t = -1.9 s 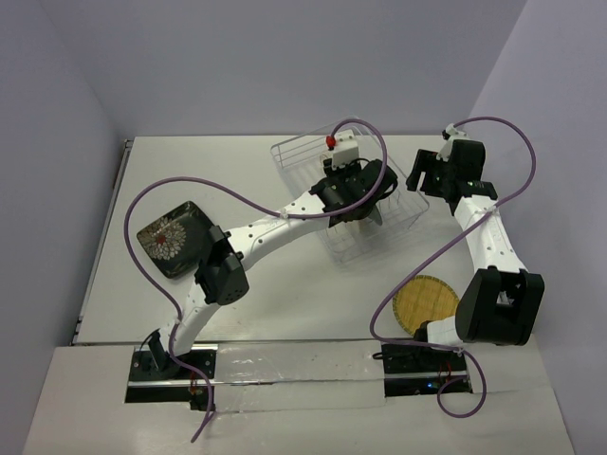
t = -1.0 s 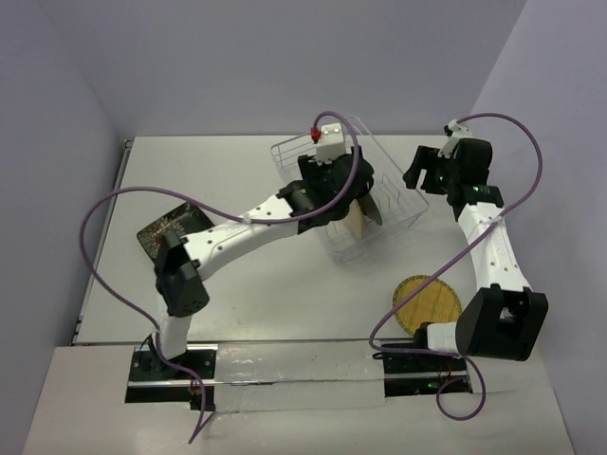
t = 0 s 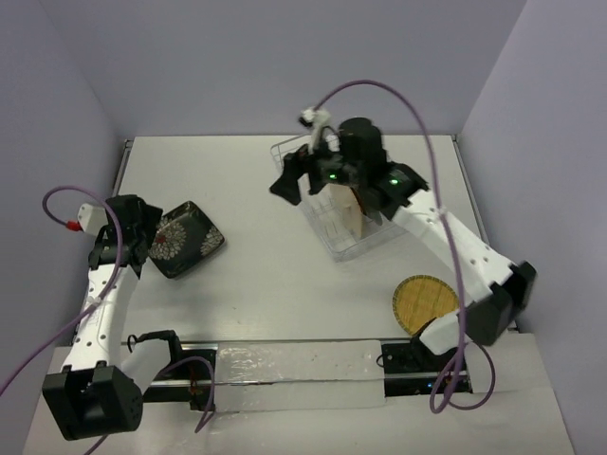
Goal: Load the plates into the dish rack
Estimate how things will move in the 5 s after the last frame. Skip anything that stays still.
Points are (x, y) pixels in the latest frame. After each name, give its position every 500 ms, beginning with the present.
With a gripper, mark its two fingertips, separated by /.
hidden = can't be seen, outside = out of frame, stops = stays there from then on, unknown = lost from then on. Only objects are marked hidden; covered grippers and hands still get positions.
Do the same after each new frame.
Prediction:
black square floral plate: (180, 239) (180, 239) (180, 239) (183, 234) (182, 234) (211, 241) (220, 233) (222, 218) (222, 205) (219, 211) (223, 200)
robot's left gripper: (143, 244)/(155, 213) (155, 283)/(165, 252) (165, 275)/(171, 253) (173, 262)/(173, 260) (170, 259)/(170, 259) (192, 263)/(192, 263) (194, 251)/(194, 251) (199, 241)/(199, 241) (201, 231)/(204, 229) (207, 219)/(209, 217) (207, 205)/(208, 205)
robot's right gripper: (272, 187)/(295, 168) (250, 219)/(272, 202) (246, 225)/(268, 210) (244, 226)/(266, 213) (239, 230)/(262, 219) (230, 228)/(254, 222) (239, 235)/(264, 230) (237, 231)/(254, 227) (245, 209)/(246, 209) (243, 217)/(244, 217) (246, 209)/(255, 207)

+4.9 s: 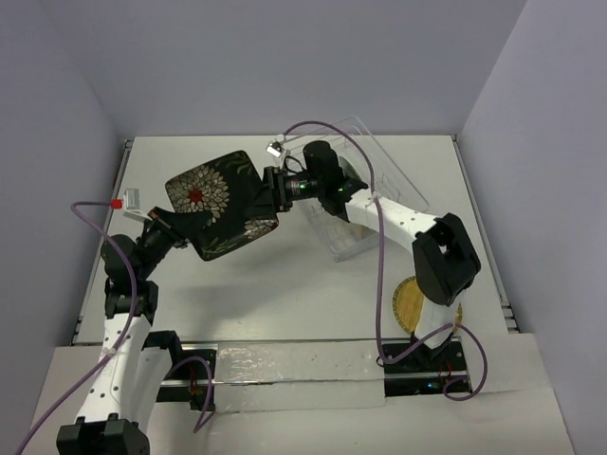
black square floral plate: (222, 205) (230, 172) (277, 171) (299, 178) (310, 186) (320, 192) (324, 191) (314, 190) (296, 187) (292, 182) (296, 177)
white wire dish rack: (349, 189) (349, 189) (349, 189) (349, 189) (349, 189) (349, 189) (348, 189) (341, 190) stops
beige plate: (344, 198) (344, 198) (344, 198) (344, 198) (344, 198) (345, 198) (345, 199) (336, 200) (329, 200) stops
green plate: (360, 191) (360, 191) (360, 191) (360, 191) (360, 191) (360, 191) (359, 191) (351, 193) (345, 194) stops
robot's left gripper: (208, 211)/(209, 210) (216, 179)/(217, 177) (262, 173)/(265, 171) (281, 175)/(284, 173) (297, 183)/(300, 182) (307, 186)/(310, 185) (309, 186)/(312, 185) (297, 184)/(300, 184) (278, 177)/(281, 177) (278, 177)/(281, 177) (281, 170)/(284, 169)
robot's right gripper: (243, 213)/(251, 212) (311, 145)/(336, 144) (415, 150)/(444, 165) (416, 176)/(442, 191) (411, 180)/(435, 194) (408, 180)/(431, 194) (401, 186)/(422, 199) (390, 192)/(409, 204) (384, 191)/(403, 203) stops

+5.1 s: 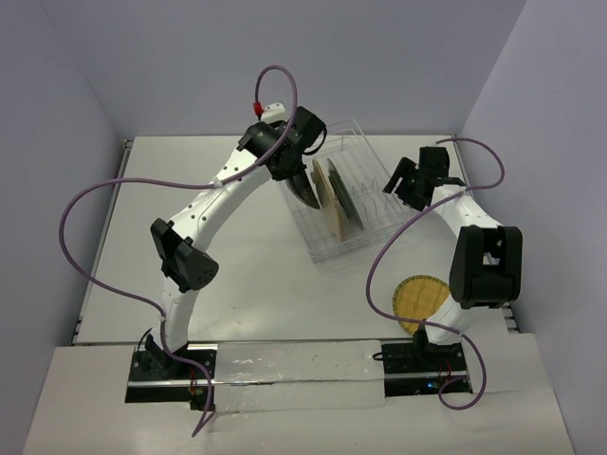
black square floral plate: (297, 176) (303, 191) (307, 195) stops
yellow woven round plate: (427, 306) (427, 306) (427, 306) (427, 306) (427, 306) (427, 306) (427, 306) (427, 306) (427, 306) (423, 303) (409, 296)
robot's left gripper: (283, 171)/(286, 170) (289, 186)/(291, 185) (292, 191)/(295, 191) (297, 188)/(307, 187) (282, 182)/(308, 178) (247, 159)/(278, 152) (224, 126)/(256, 120) (221, 117)/(251, 113) (210, 99)/(239, 95) stops
robot's right gripper: (384, 190)/(403, 202) (383, 190)/(402, 201) (377, 191)/(397, 201) (376, 191)/(396, 201) (377, 189)/(399, 201) (404, 177)/(428, 192) (445, 235)/(463, 262) (457, 273)/(464, 306) (477, 293)/(474, 326) (463, 298)/(460, 328) (434, 270)/(439, 300)

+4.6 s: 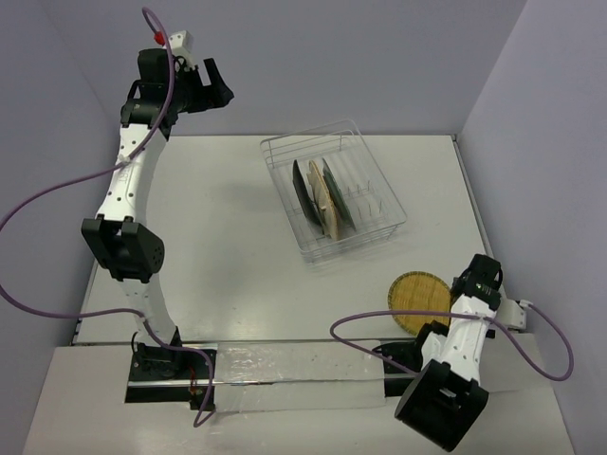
yellow woven round plate: (422, 302) (406, 295) (390, 287) (373, 282) (371, 276) (386, 264) (419, 243) (427, 219) (390, 186) (368, 173) (359, 167)
robot's left gripper: (203, 99)/(232, 94) (207, 101)/(234, 96) (220, 115)/(247, 110) (227, 115)/(254, 111) (228, 124)/(256, 120) (222, 120)/(251, 117) (221, 116)/(250, 114) (225, 114)/(254, 115) (277, 132)/(296, 144) (323, 158)/(331, 172) (334, 169)/(334, 169)
robot's right gripper: (460, 295)/(457, 326) (430, 268)/(436, 298) (412, 268)/(423, 295) (391, 280)/(399, 295) (390, 289)/(393, 294) (406, 266)/(407, 268) (439, 258)/(440, 259) (452, 233)/(453, 234) (416, 192)/(417, 192) (399, 178)/(399, 178) (393, 176)/(394, 176)

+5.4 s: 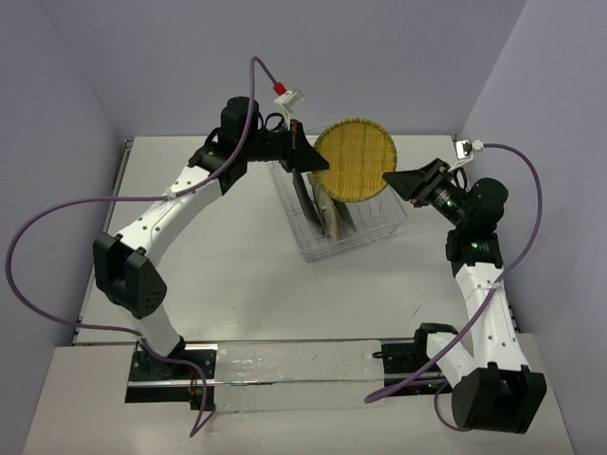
yellow woven round plate: (354, 159) (285, 108) (263, 143) (267, 177) (284, 185) (292, 196) stops
robot's left gripper: (328, 164)/(328, 164) (274, 118)/(275, 118) (231, 148)/(231, 148) (258, 180)/(258, 180) (275, 187)/(275, 187) (283, 202)/(284, 202) (285, 202)/(286, 202) (282, 204)/(296, 200) (272, 190)/(300, 184) (201, 156)/(233, 139) (133, 170)/(157, 144)
robot's right gripper: (384, 173)/(390, 174) (394, 152)/(413, 162) (394, 165)/(420, 175) (401, 169)/(428, 178) (400, 174)/(427, 184) (397, 176)/(424, 185) (397, 177)/(424, 186) (397, 177)/(424, 186) (396, 176)/(423, 185) (408, 167)/(436, 178) (449, 189)/(473, 212)

